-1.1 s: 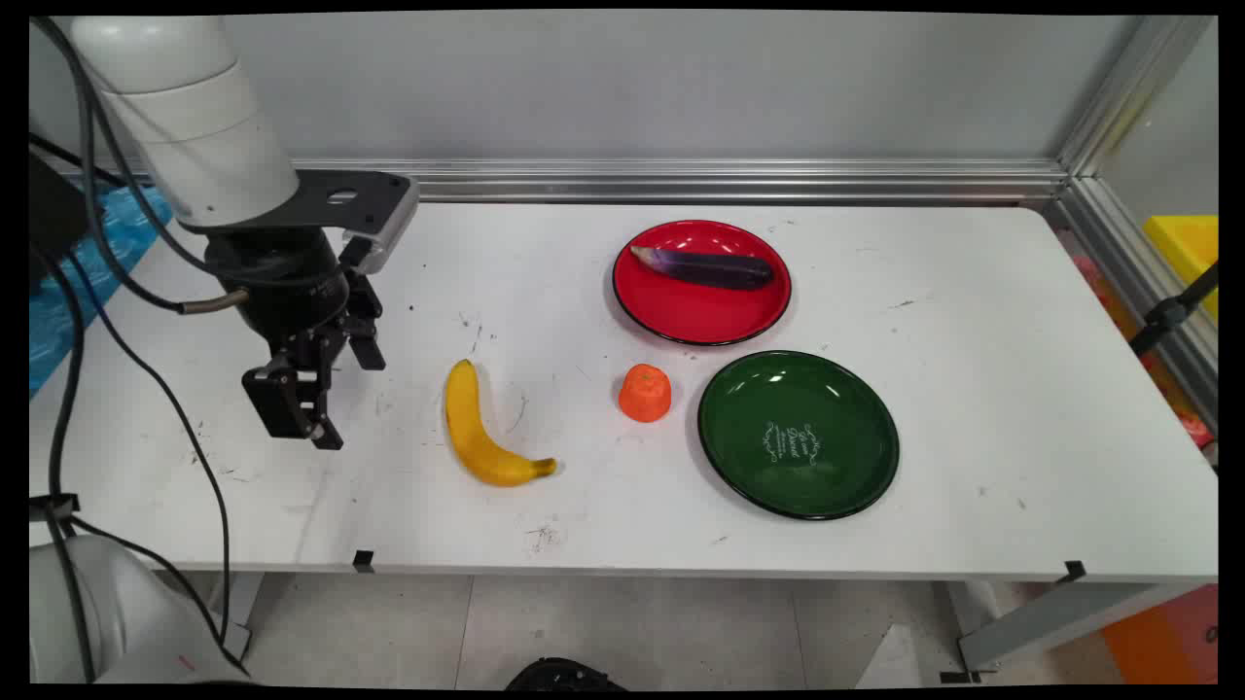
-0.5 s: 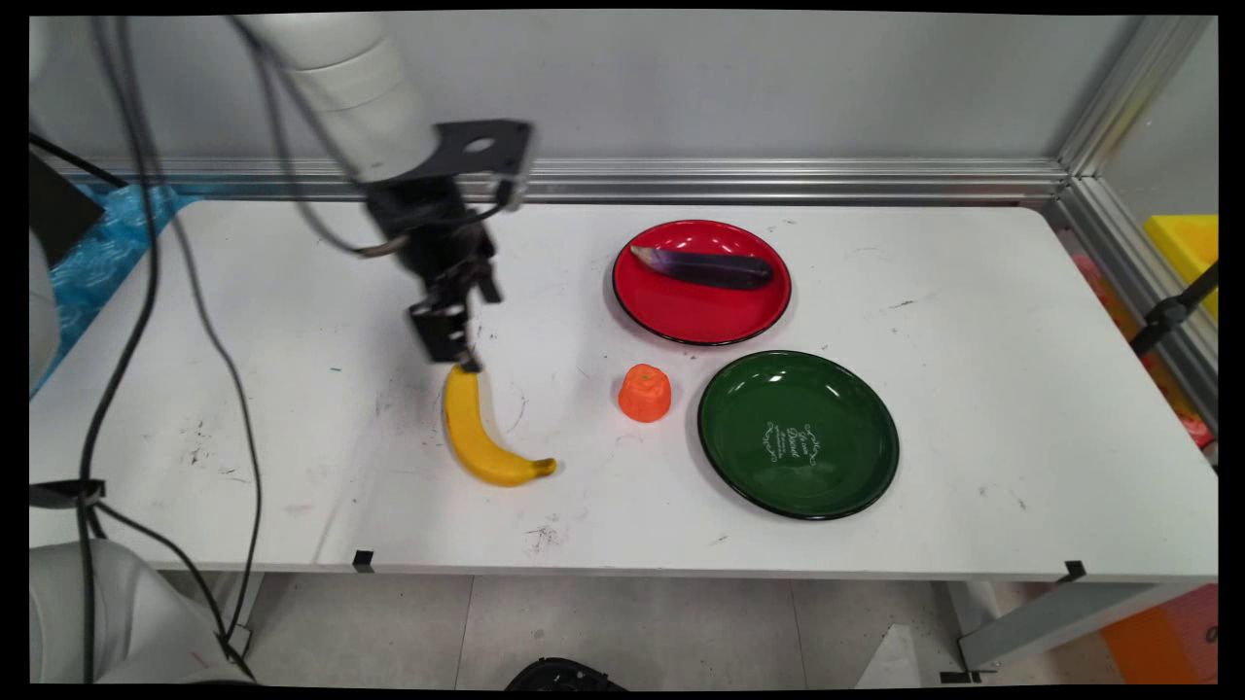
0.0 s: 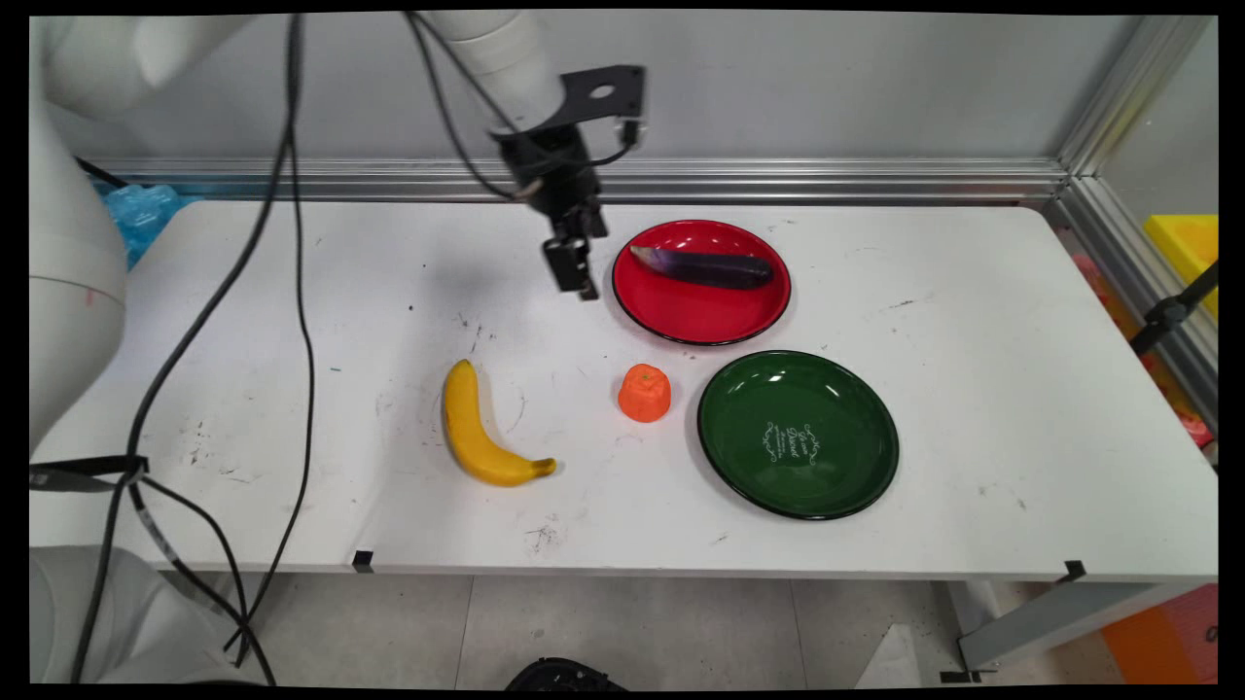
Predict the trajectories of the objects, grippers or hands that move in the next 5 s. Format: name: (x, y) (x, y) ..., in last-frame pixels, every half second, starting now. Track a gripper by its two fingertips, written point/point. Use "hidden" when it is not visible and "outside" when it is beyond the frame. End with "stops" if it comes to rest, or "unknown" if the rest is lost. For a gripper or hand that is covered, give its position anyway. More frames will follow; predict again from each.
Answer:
purple eggplant: (706, 268) (706, 268) (706, 268) (706, 270) (706, 271) (707, 272) (716, 261) (687, 272) (637, 299) (603, 323) (593, 338)
black gripper: (591, 297)/(601, 235) (651, 272)/(658, 217) (675, 270)/(683, 222) (683, 276)/(689, 234) (691, 281)/(695, 247) (699, 285)/(701, 258) (705, 273)/(708, 248) (675, 284)/(679, 258) (626, 311)/(632, 285) (591, 333)/(597, 308) (581, 350)/(588, 324)

